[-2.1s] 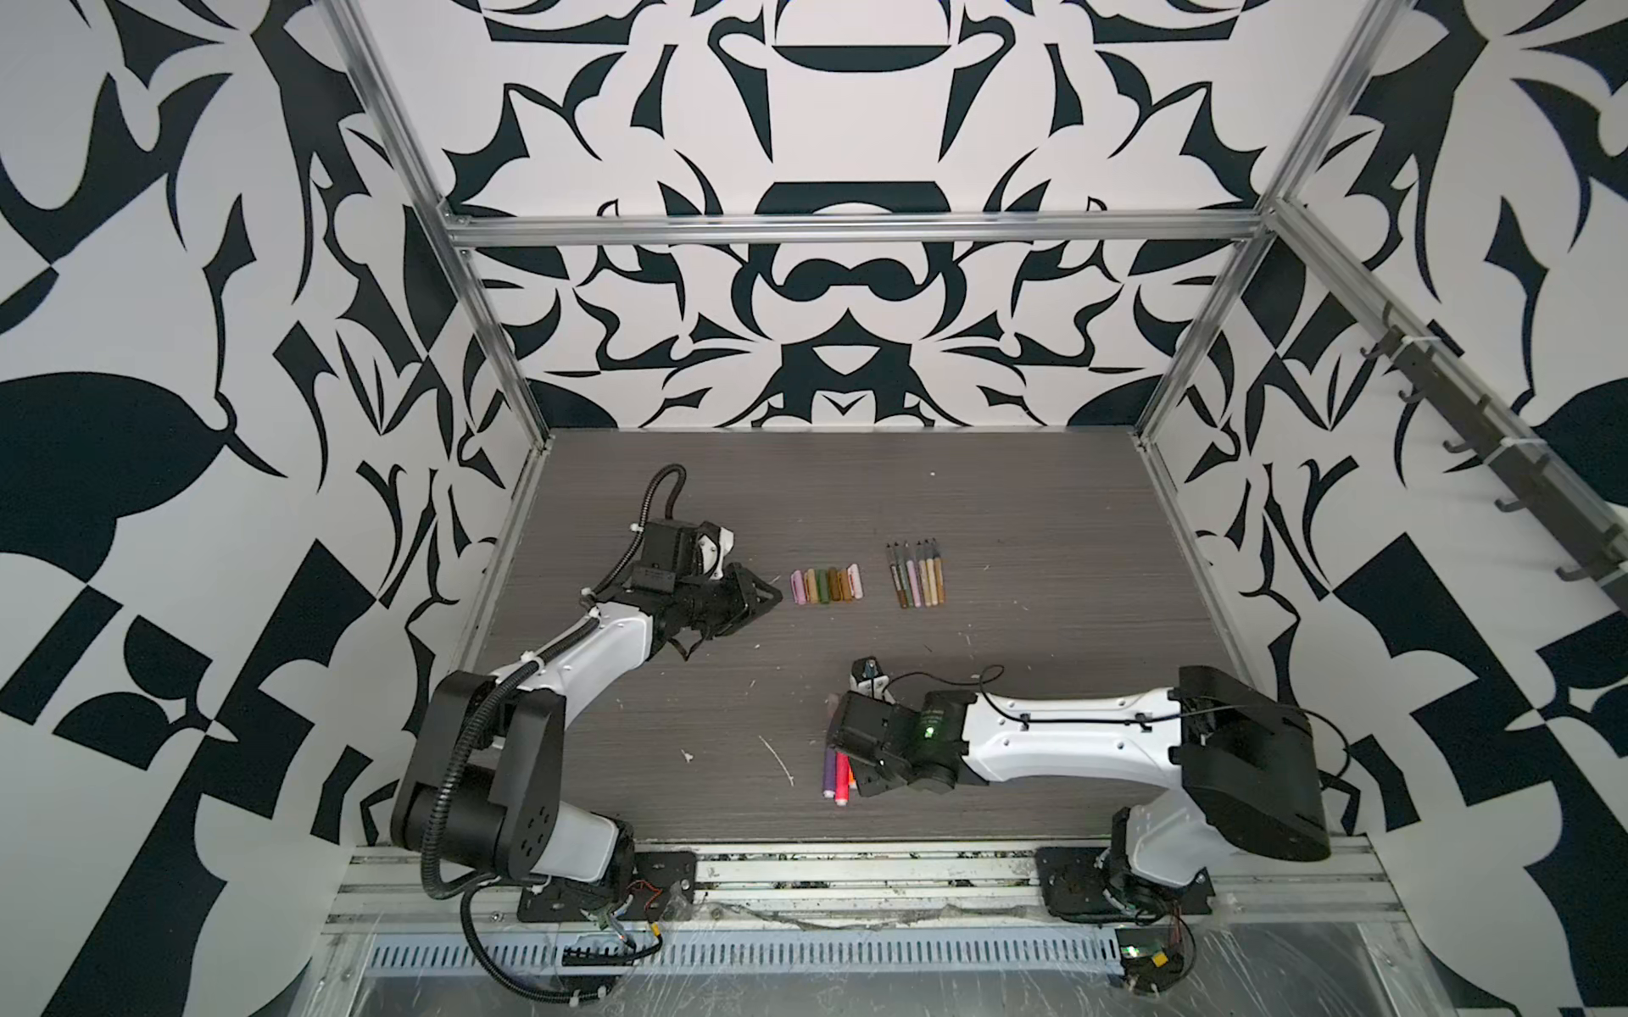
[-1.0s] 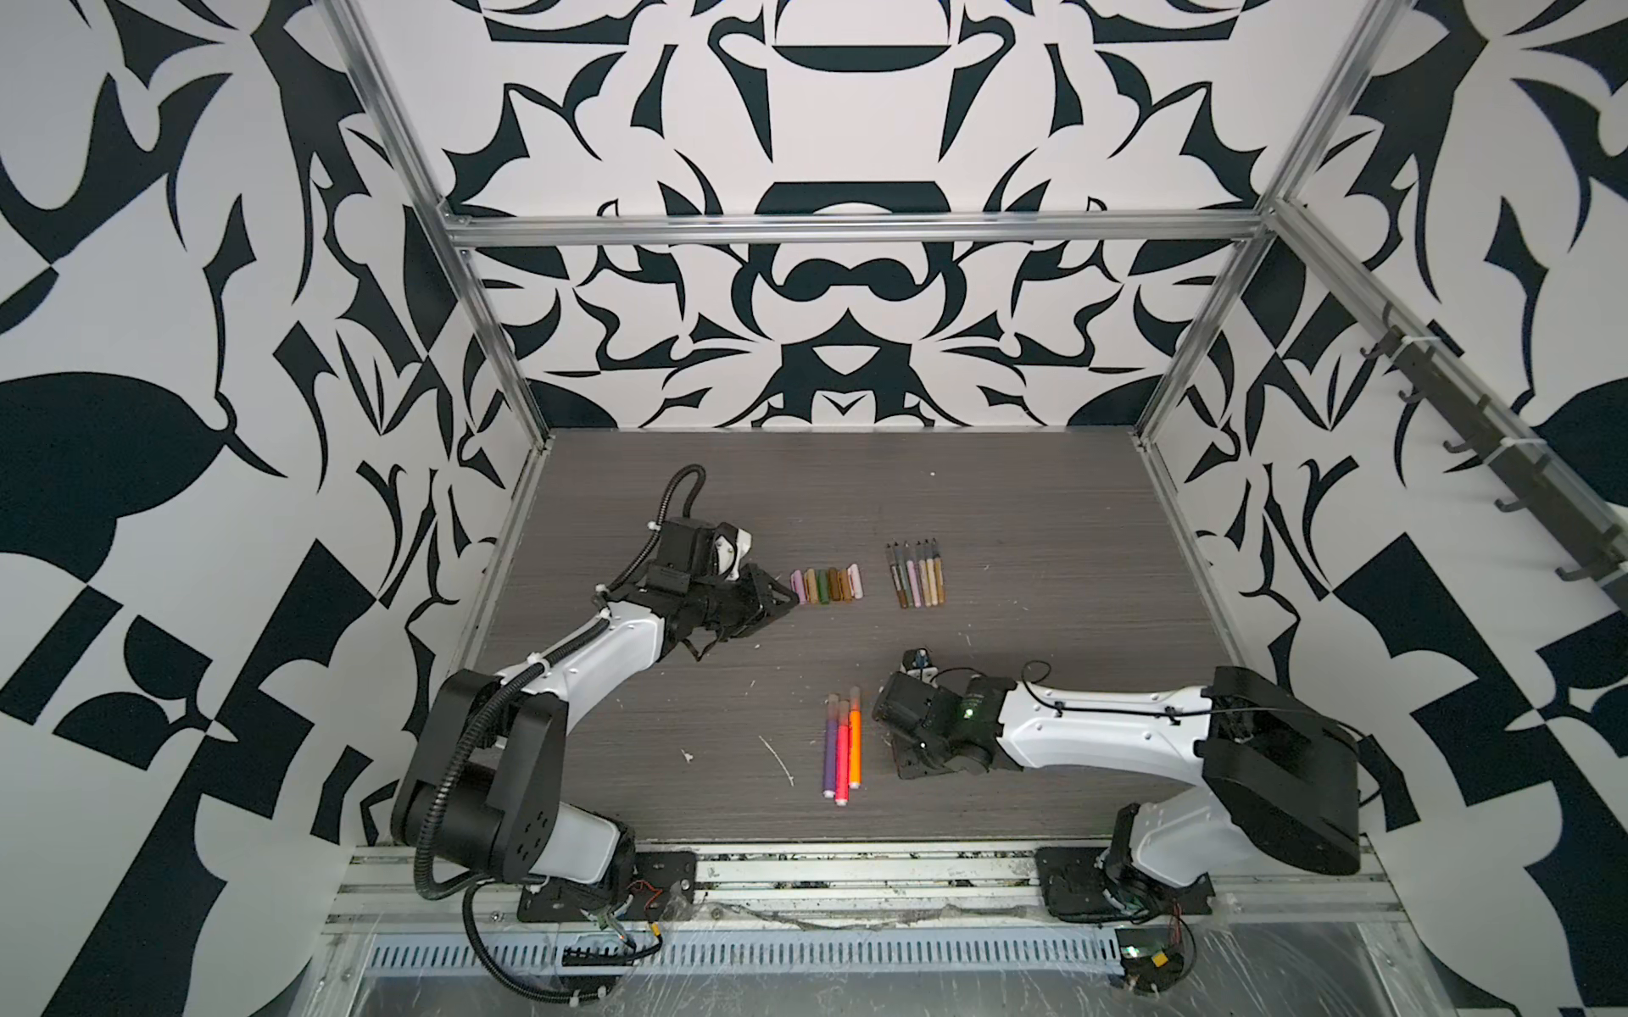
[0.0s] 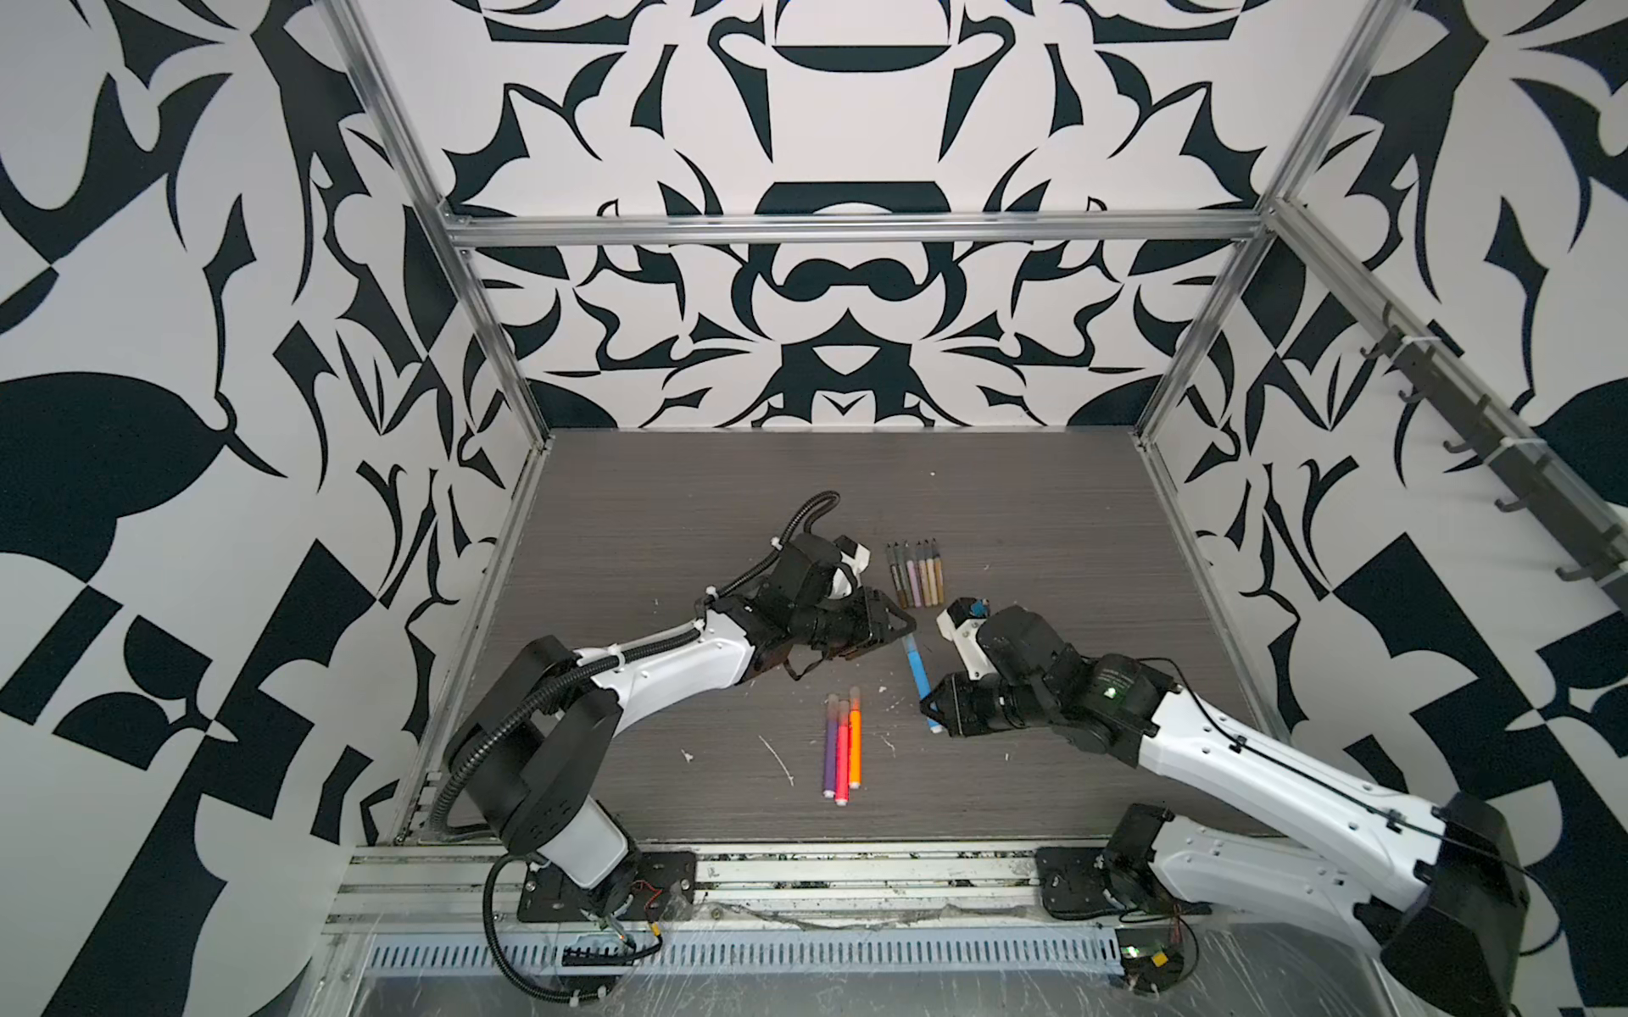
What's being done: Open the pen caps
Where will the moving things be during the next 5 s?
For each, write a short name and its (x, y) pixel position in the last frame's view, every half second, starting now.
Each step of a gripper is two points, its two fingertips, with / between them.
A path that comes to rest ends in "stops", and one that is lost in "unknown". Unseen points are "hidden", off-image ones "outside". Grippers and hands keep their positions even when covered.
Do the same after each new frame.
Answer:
blue marker pen: (923, 684) (926, 686) (928, 686) (929, 695) (954, 736) (977, 659) (982, 656) (977, 659) stops
translucent bluish pen cap: (908, 638) (916, 641) (918, 641) (905, 622) (810, 510) (783, 609) (781, 629) (790, 642) (799, 656) stops
robot's left gripper: (898, 635)/(916, 627) (923, 633)/(928, 631) (926, 635)/(932, 632) (921, 627)/(928, 624) (824, 506)/(829, 503) (784, 605)/(790, 603) (784, 629)/(792, 627) (793, 651)/(800, 649) stops
robot's right gripper: (923, 707)/(929, 706) (923, 707)/(929, 706) (920, 686)/(934, 685) (915, 684)/(919, 683) (944, 739)/(950, 739) (969, 654)/(975, 654) (966, 655)/(973, 655) (965, 661)/(971, 661) stops

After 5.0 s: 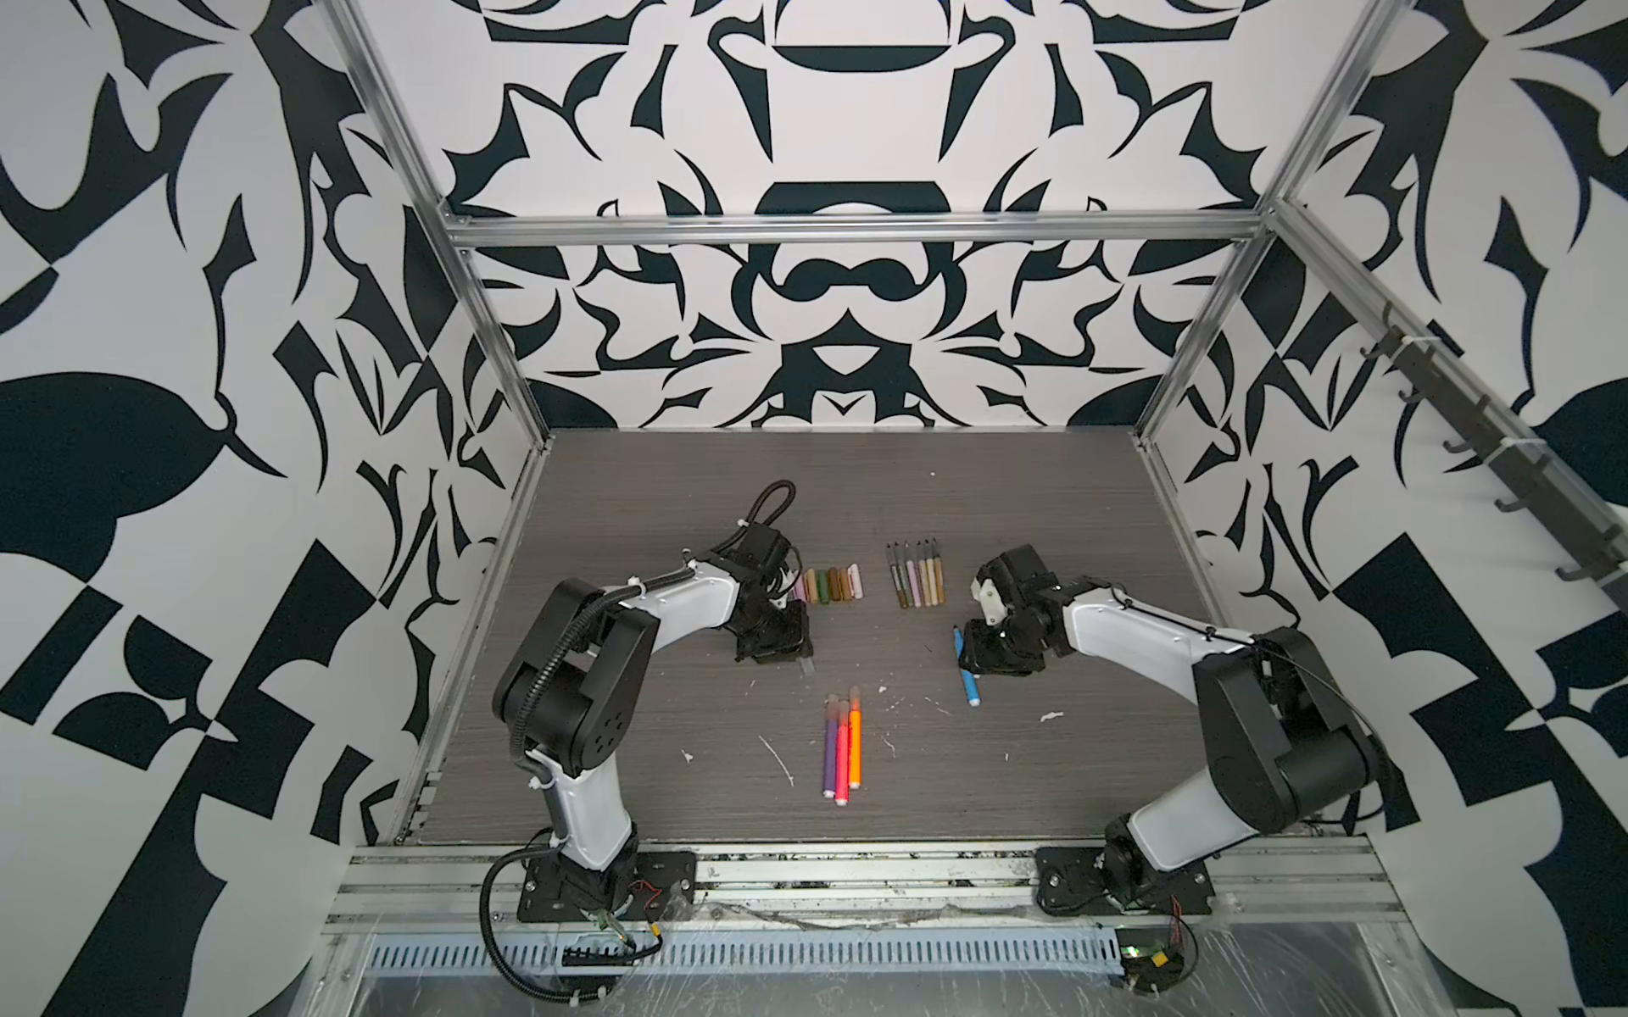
orange marker pen: (855, 742) (855, 742) (856, 742) (860, 742) hidden (888, 697) (892, 686) (895, 684) stops
translucent orange pen cap: (855, 699) (855, 699) hidden hidden hidden (872, 653) (879, 645) (882, 643) (887, 643) stops
robot's left gripper: (796, 657)/(812, 653) (790, 651)/(807, 648) (780, 604)/(800, 600) (775, 620)/(795, 616) (781, 624)/(800, 619) (826, 635)/(846, 627) (880, 650)/(896, 641) (889, 643)/(895, 640) (891, 645)/(897, 642) (896, 642)/(902, 639) (907, 640)/(913, 637)
robot's right gripper: (961, 663)/(983, 664) (939, 669)/(961, 667) (854, 756)/(877, 747) (865, 748)/(887, 739) (877, 751)/(886, 748) (892, 718)/(900, 717) (889, 702)/(896, 701) (891, 699)/(899, 698) stops

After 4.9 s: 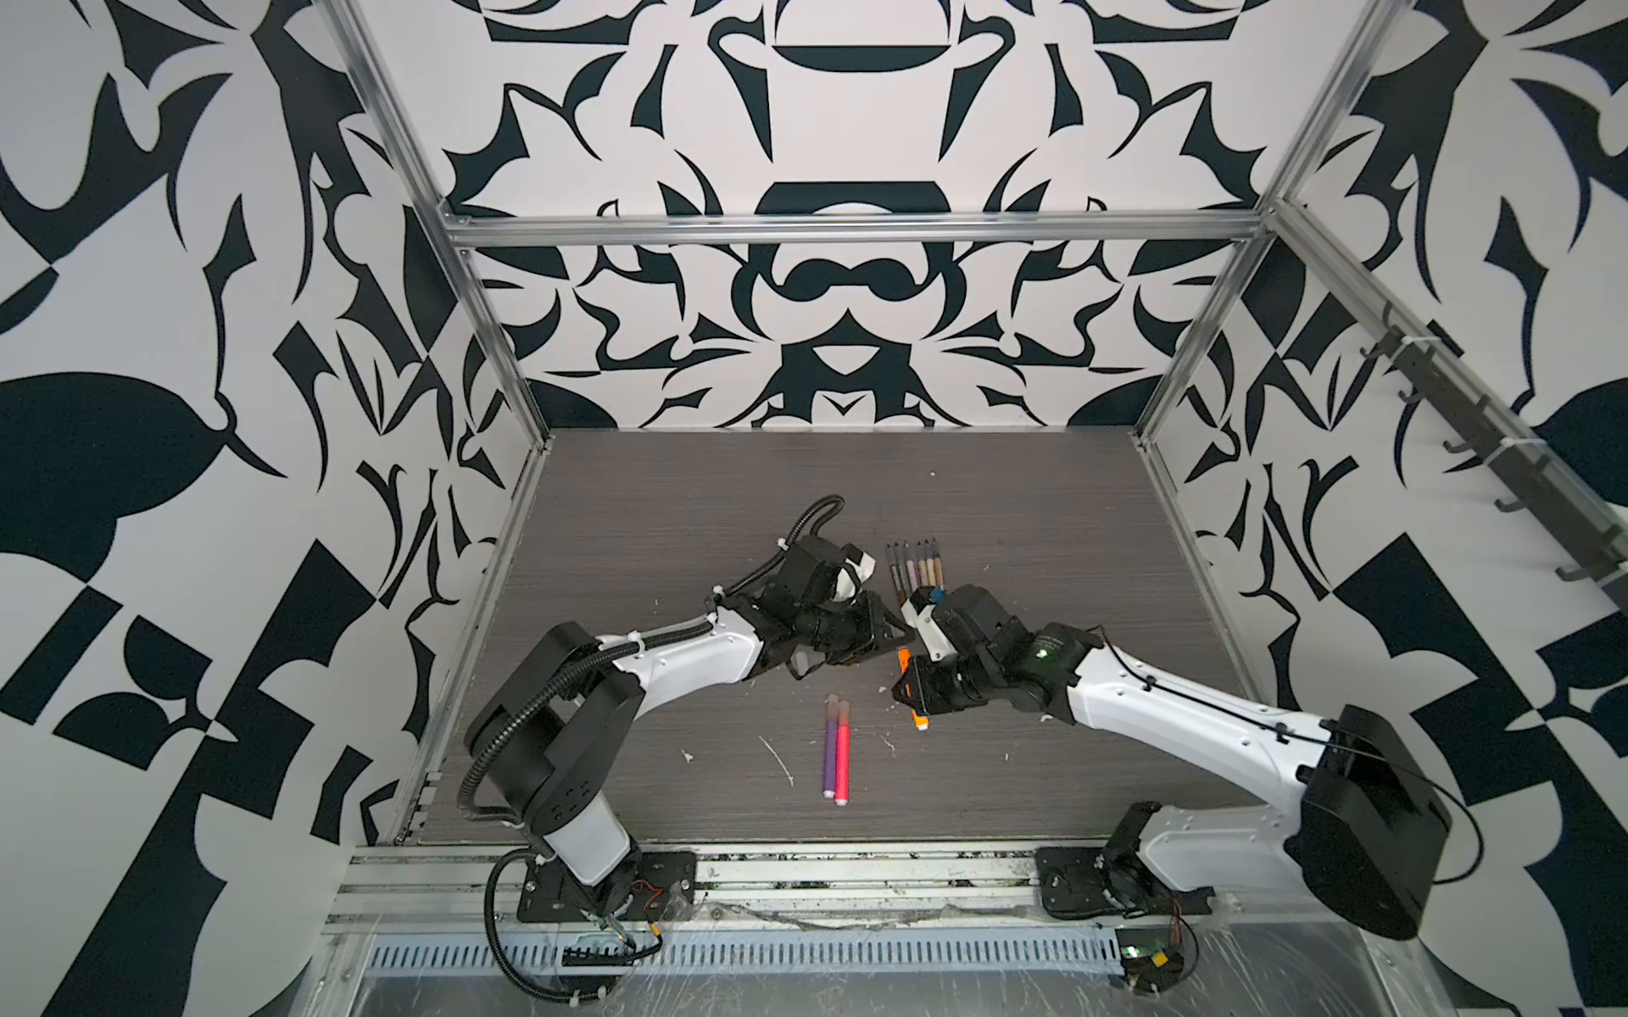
orange marker pen: (911, 684) (897, 680) (885, 675) (896, 733) (925, 731) (934, 725) stops
translucent orange pen cap: (900, 641) (887, 637) (875, 632) (824, 563) (784, 608) (781, 645) (788, 661) stops
robot's left gripper: (907, 641)/(913, 638) (898, 630)/(904, 627) (876, 626)/(882, 622) (801, 528)/(807, 524) (776, 608)/(783, 605) (785, 650)/(792, 647) (791, 670)/(798, 667) (789, 673)/(802, 669) stops
robot's right gripper: (897, 691)/(903, 691) (888, 690)/(894, 690) (868, 687)/(875, 686) (884, 779)/(891, 778) (914, 745)/(921, 745) stops

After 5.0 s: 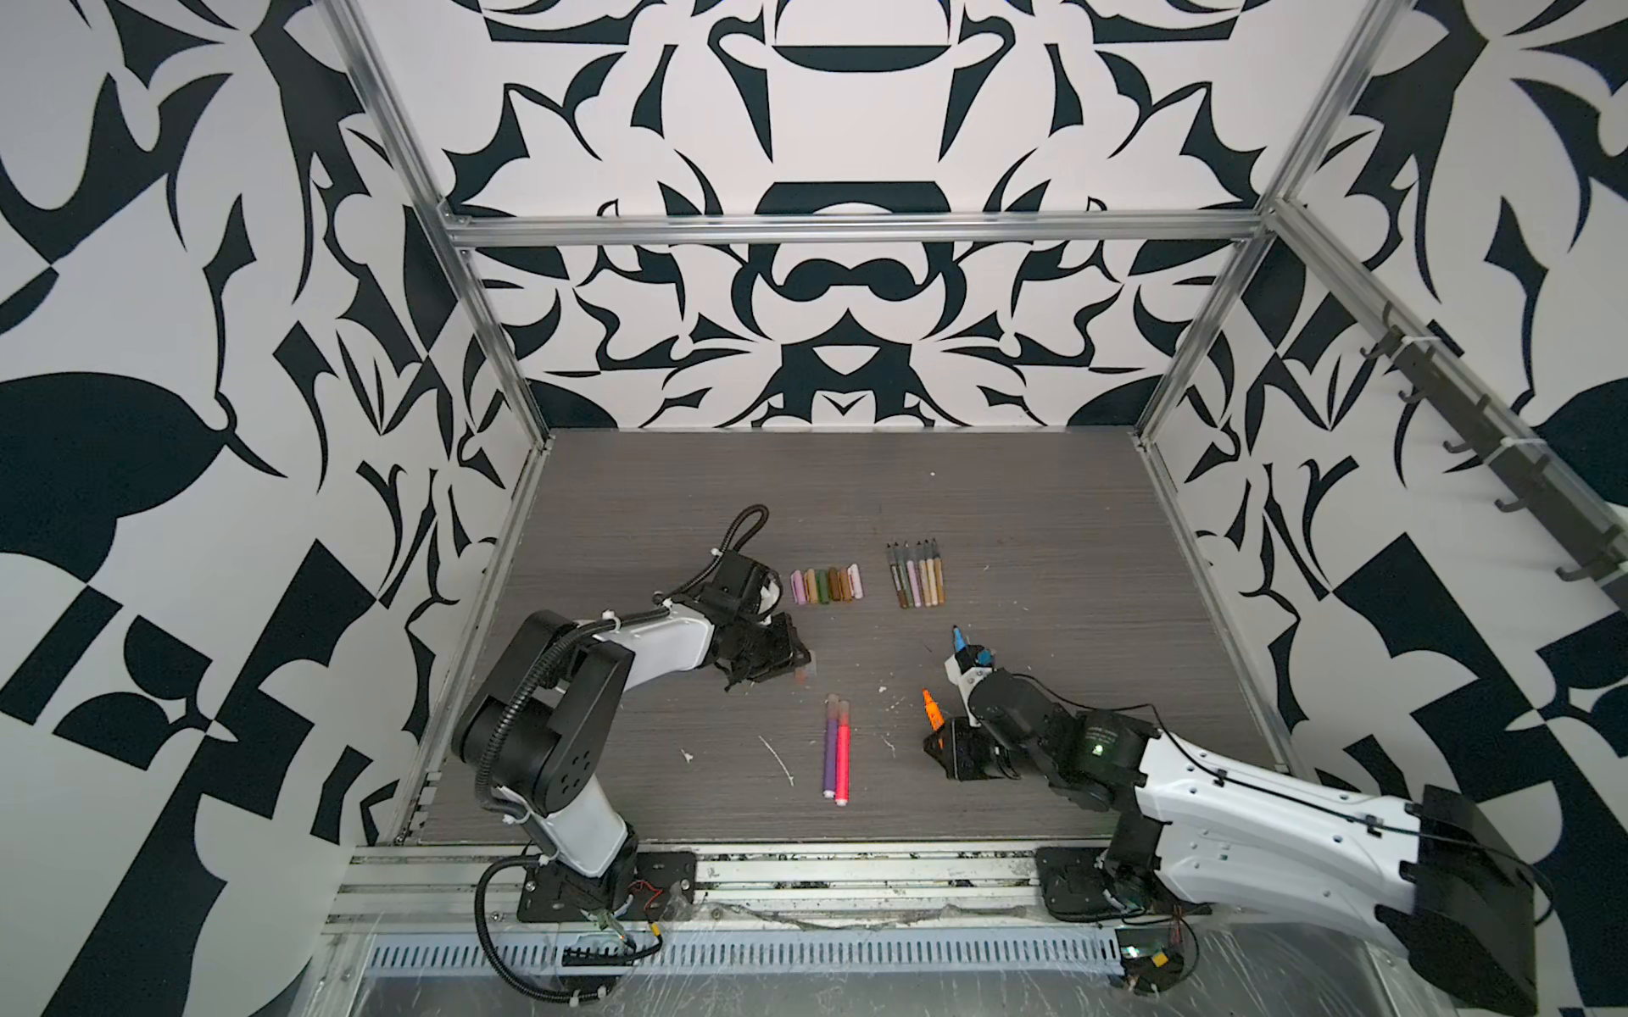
blue marker pen: (967, 666) (967, 666) (967, 666) (967, 666) (953, 667) (939, 668) (931, 669) stops
orange marker pen: (941, 730) (974, 684) (1002, 648) (995, 651) (982, 659) (969, 667) (960, 671) (949, 669) stops
robot's left gripper: (796, 666)/(810, 660) (793, 664)/(812, 657) (783, 660)/(802, 652) (771, 648)/(789, 640) (773, 642)/(791, 634) (772, 640)/(790, 633) (772, 640)/(790, 632) (772, 640)/(790, 632) (772, 641)/(790, 633) (771, 639)/(789, 631) (763, 624)/(781, 616)
robot's right gripper: (926, 746)/(934, 746) (958, 700)/(966, 700) (985, 659)/(992, 661) (978, 662)/(985, 663) (975, 667)/(989, 671) (973, 666)/(989, 671) (969, 676)/(974, 678) (957, 677)/(960, 679) (943, 675)/(947, 676) (968, 656)/(974, 657) (884, 772)/(892, 769)

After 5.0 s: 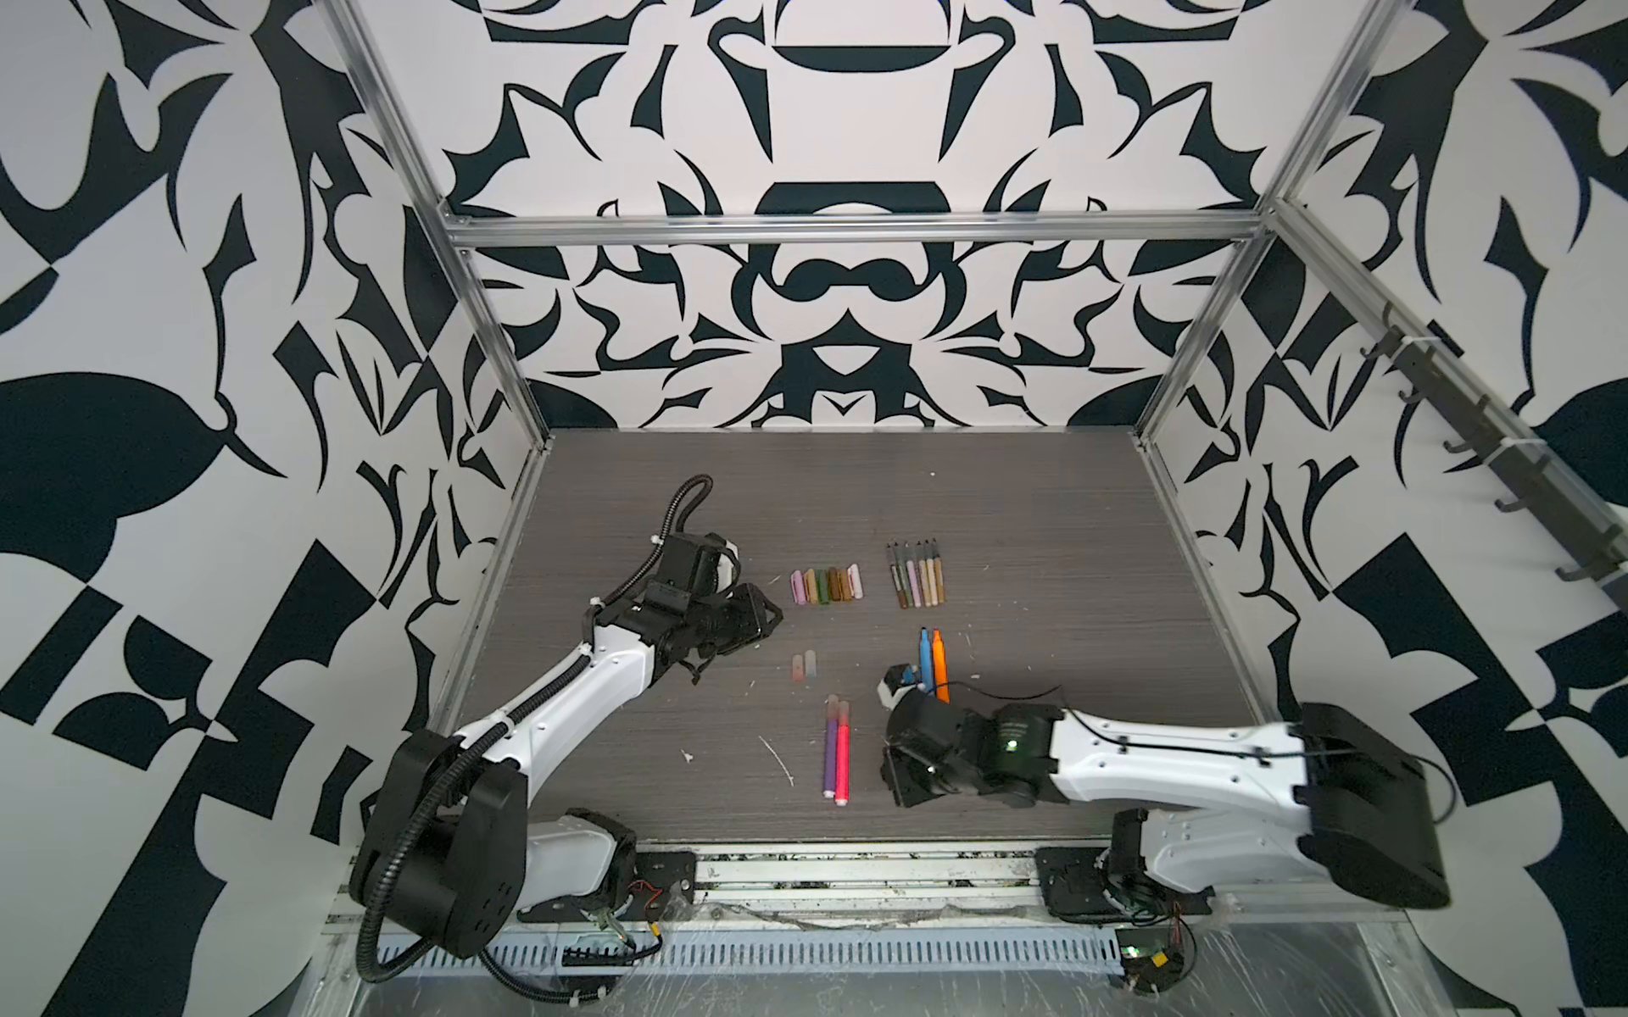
pink marker pen: (842, 758) hidden hidden hidden (900, 681) (904, 687) (910, 685) (914, 681) (917, 682) (920, 689) (914, 713)
translucent pink pen cap: (842, 714) hidden hidden hidden (888, 638) (889, 643) (896, 641) (902, 638) (905, 638) (907, 629) (890, 581)
robot's left gripper: (763, 624)/(781, 616) (754, 629)/(772, 620) (748, 632)/(765, 623) (754, 632)/(776, 619) (812, 650)/(834, 636) (864, 636)/(885, 621) (891, 642)/(907, 630) (903, 639)/(913, 632) (910, 638)/(916, 634) (918, 638)/(924, 634) (910, 626)/(915, 622)
robot's right gripper: (884, 772)/(892, 770) (832, 780)/(849, 775) (845, 781)/(862, 776) (864, 767)/(872, 766) (899, 700)/(906, 700) (904, 713)/(910, 712) (909, 703)/(916, 703) (913, 700)/(919, 700) (914, 700)/(922, 700) (908, 687)/(918, 687) (900, 685)/(906, 685)

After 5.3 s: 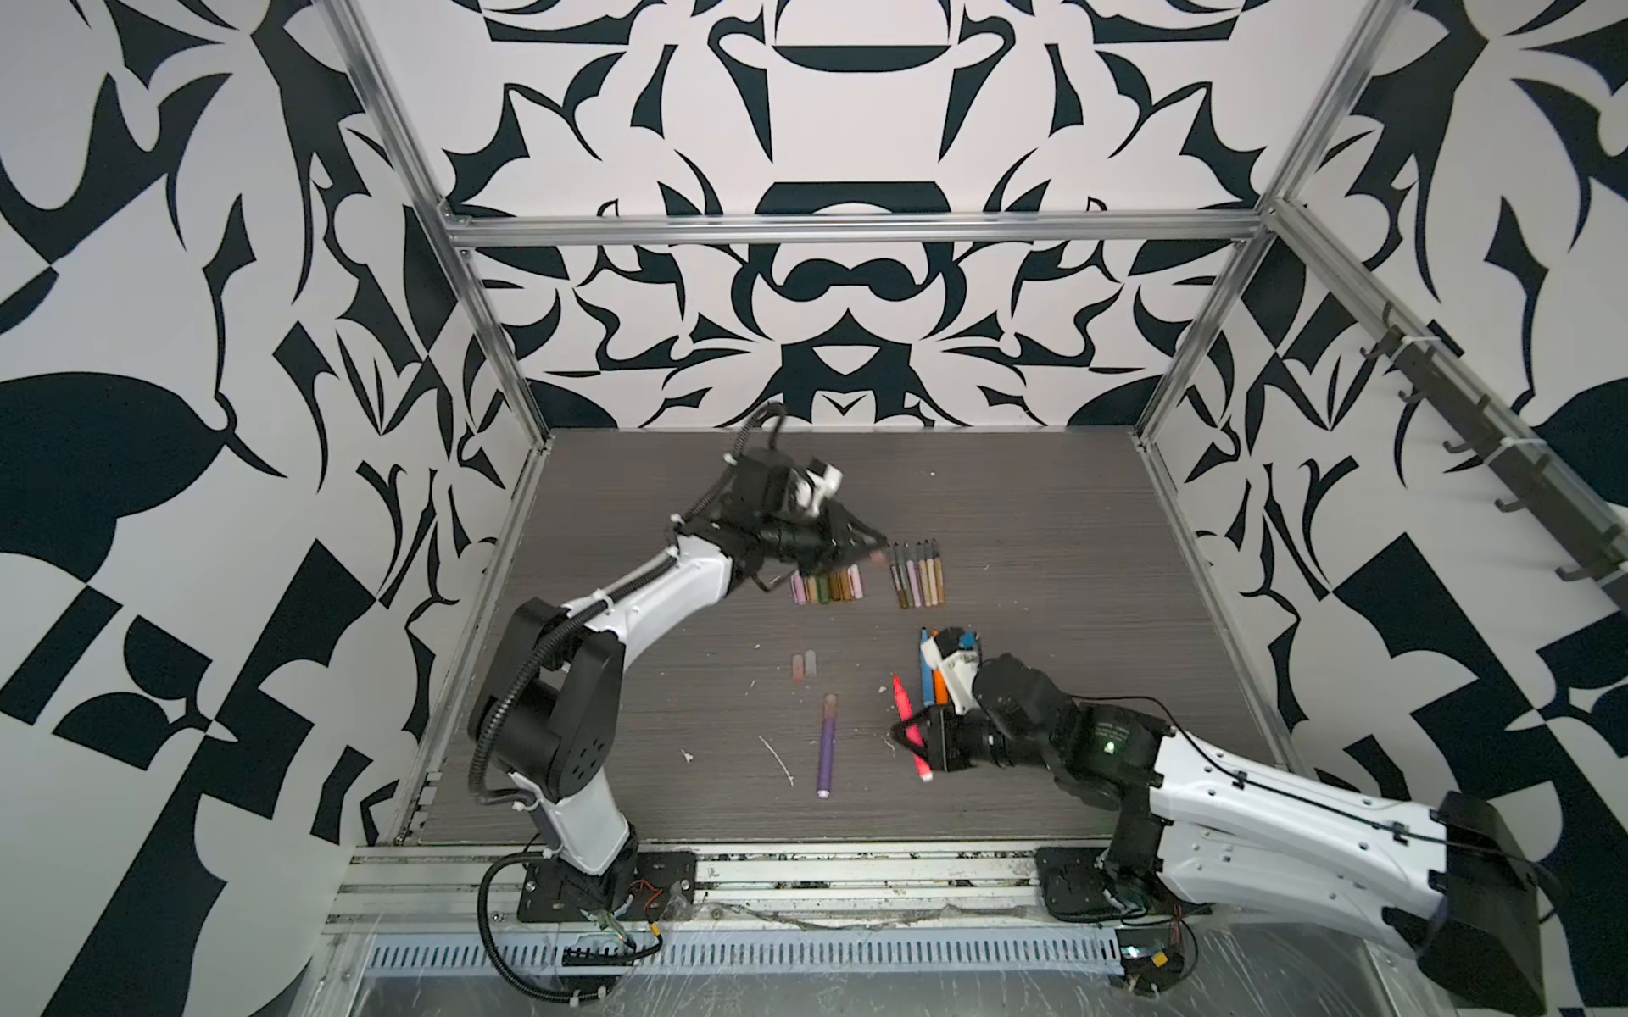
translucent pink pen cap: (880, 552) (854, 527) (829, 583) (800, 621) (783, 648) (781, 661) stops
robot's left gripper: (880, 548)/(885, 544) (859, 520)/(865, 515) (829, 580)/(836, 576) (791, 629)/(799, 626) (778, 648)/(786, 646) (777, 662)/(786, 660) (780, 666)/(788, 664) stops

